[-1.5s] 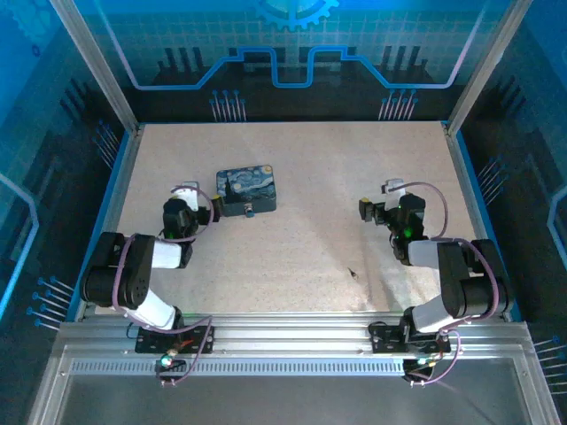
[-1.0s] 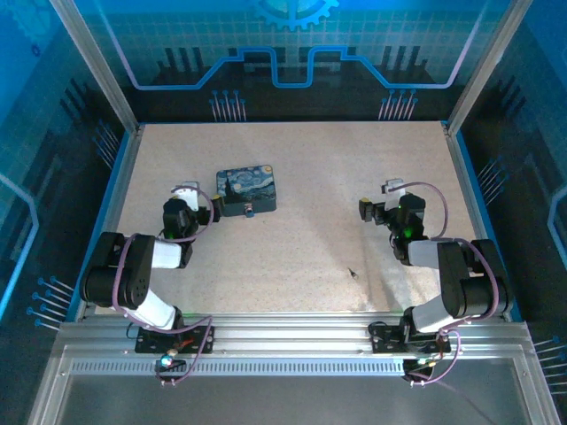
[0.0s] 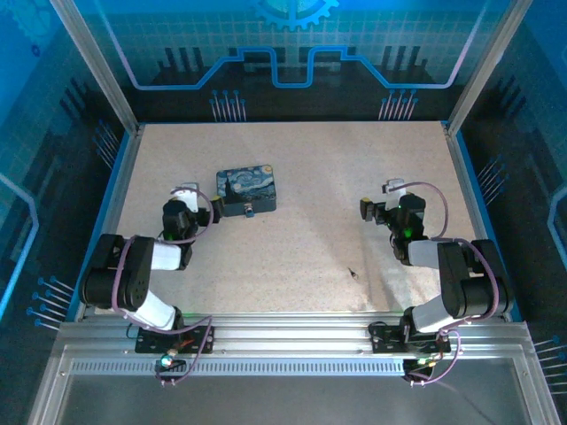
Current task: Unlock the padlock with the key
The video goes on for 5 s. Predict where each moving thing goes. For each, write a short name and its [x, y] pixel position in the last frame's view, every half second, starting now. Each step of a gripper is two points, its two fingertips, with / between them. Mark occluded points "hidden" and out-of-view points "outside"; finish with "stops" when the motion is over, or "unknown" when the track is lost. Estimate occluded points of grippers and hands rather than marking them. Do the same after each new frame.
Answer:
robot's left gripper: [186, 197]/[215, 198] [175, 182]/[205, 177] [220, 207]/[242, 197] [246, 230]/[266, 221] stops
robot's right gripper: [367, 199]/[396, 194] [374, 189]/[405, 187] [358, 213]/[387, 215] [353, 259]/[373, 261] [352, 273]/[366, 275] [352, 275]/[362, 276] [354, 275]/[360, 276] [353, 275]/[359, 276] [349, 274]/[357, 274] [351, 274]/[356, 275] [350, 270]/[350, 270]

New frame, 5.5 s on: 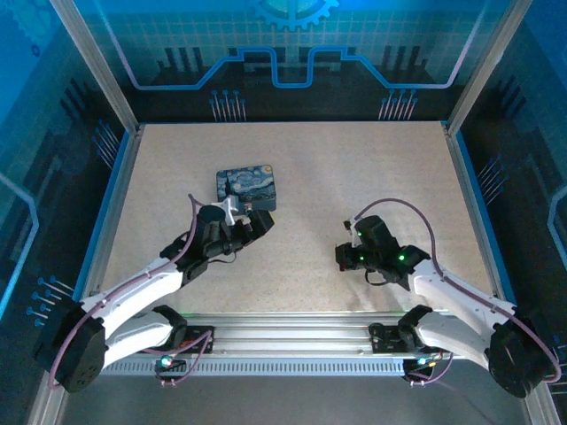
small metal key: [338, 250] [311, 234] [303, 233] [299, 234] stops
robot's left gripper: [255, 231]/[273, 219] [274, 225]/[285, 214] [292, 226]/[300, 218] [297, 228]/[304, 224] [301, 228]/[301, 227] [298, 221]/[298, 221] stops
robot's right gripper: [337, 253]/[338, 253] [313, 237]/[313, 237] [306, 237]/[306, 236] [302, 240]/[302, 239] [302, 238]/[303, 238] [313, 237]/[319, 231] [309, 237]/[313, 229] [300, 235]/[302, 228] stops

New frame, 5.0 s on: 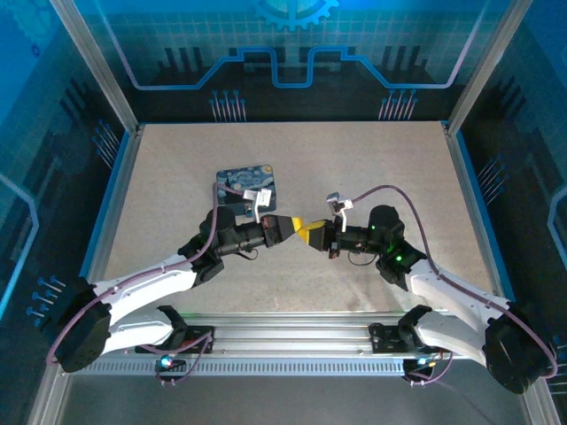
blue painted tin box: [246, 190] [246, 190] [246, 190] [246, 190] [246, 190] [247, 191] [248, 191] [259, 196] [276, 203] [293, 210] [299, 213]
small blue padlock: [249, 212] [249, 212] [249, 212] hidden [249, 212] [249, 212] [250, 212] hidden hidden hidden [283, 231]
small metal key: [299, 229] [299, 230] [300, 232] [311, 239] [315, 252] [317, 255] [318, 254] [323, 254] [330, 255] [337, 256] [337, 257]
robot's left gripper: [301, 221]/[301, 221] [300, 221]/[301, 221] [299, 224]/[300, 224] [272, 211]/[288, 210] [252, 186]/[277, 184] [265, 170]/[291, 169] [266, 177]/[291, 177] [278, 194]/[303, 198] [290, 222]/[316, 229] [317, 218]/[343, 225] [316, 206]/[344, 213]
robot's right gripper: [300, 232]/[301, 231] [301, 232]/[302, 231] [305, 233]/[305, 232] [315, 242]/[315, 242] [318, 256]/[319, 255] [319, 256]/[319, 256] [320, 256]/[321, 256] [327, 254]/[328, 254] [337, 255]/[337, 255] [339, 257]/[339, 257] [338, 259]/[339, 259]

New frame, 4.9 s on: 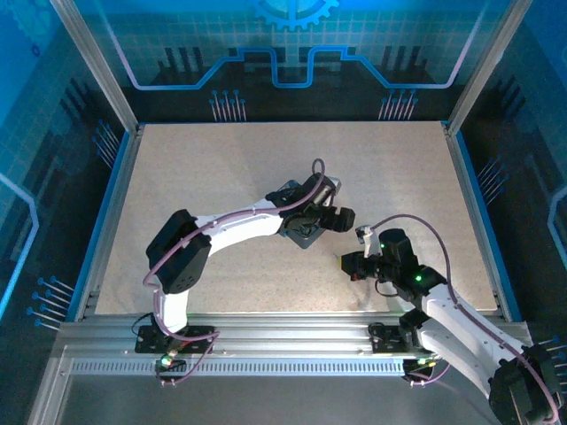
small metal key: [339, 258] [328, 256] [313, 230] [307, 222] [302, 214] [297, 206] stops
robot's left gripper: [320, 212]/[348, 219] [274, 196]/[301, 200] [258, 217]/[281, 224] [262, 222]/[281, 226] [270, 223]/[285, 228] [275, 224]/[288, 229] [275, 227]/[286, 232] [275, 227]/[285, 232] [279, 227]/[287, 231] [281, 229]/[289, 232] [283, 230]/[289, 232]
robot's right gripper: [339, 259]/[340, 259] [331, 258]/[331, 258] [315, 233]/[316, 233] [301, 212]/[301, 212] [298, 212]/[298, 212] stops

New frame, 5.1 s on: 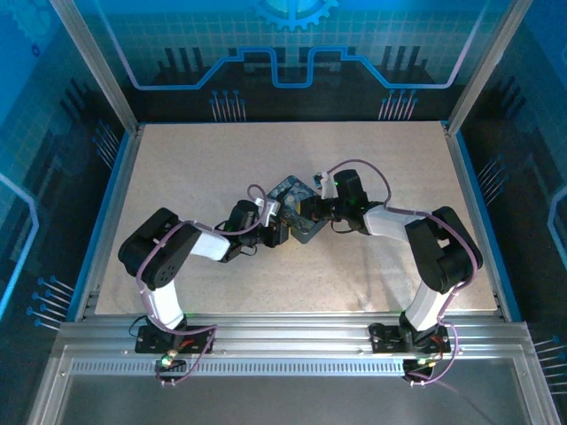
small metal key: [297, 205] [297, 204] [298, 216] [299, 237] [300, 250] [301, 249] [300, 246] [299, 243] stops
robot's right gripper: [297, 209]/[298, 209] [298, 209]/[298, 209] [300, 215]/[301, 215] [305, 241]/[305, 241] [302, 253]/[302, 252] [304, 252]/[305, 252] [304, 250]/[304, 249] [302, 246]/[303, 246] stops

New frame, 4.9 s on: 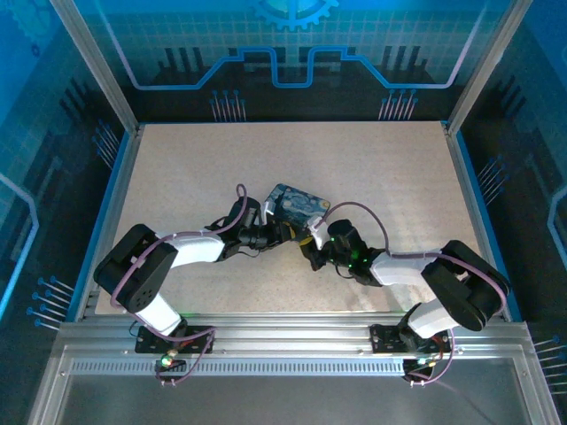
small metal key: [298, 241] [299, 241] [298, 240] [297, 239] [296, 237] [294, 232] [295, 230] [296, 228] [299, 229] [302, 233] [306, 239]
robot's left gripper: [289, 238]/[293, 236] [289, 238]/[293, 236] [289, 238]/[292, 236] [289, 238]/[293, 236] [288, 236]/[292, 234] [287, 231]/[290, 229] [287, 229]/[291, 227] [290, 228]/[293, 226] [292, 228]/[295, 226] [299, 238]/[304, 235] [297, 245]/[307, 239]
robot's right gripper: [301, 244]/[302, 244] [303, 244]/[303, 244] [302, 244]/[302, 243] [301, 243]/[302, 243] [298, 240]/[299, 240] [296, 235]/[296, 235] [297, 233]/[297, 232] [298, 230]/[298, 229] [299, 230]/[299, 229] [307, 241]/[308, 241] [311, 244]/[311, 243]

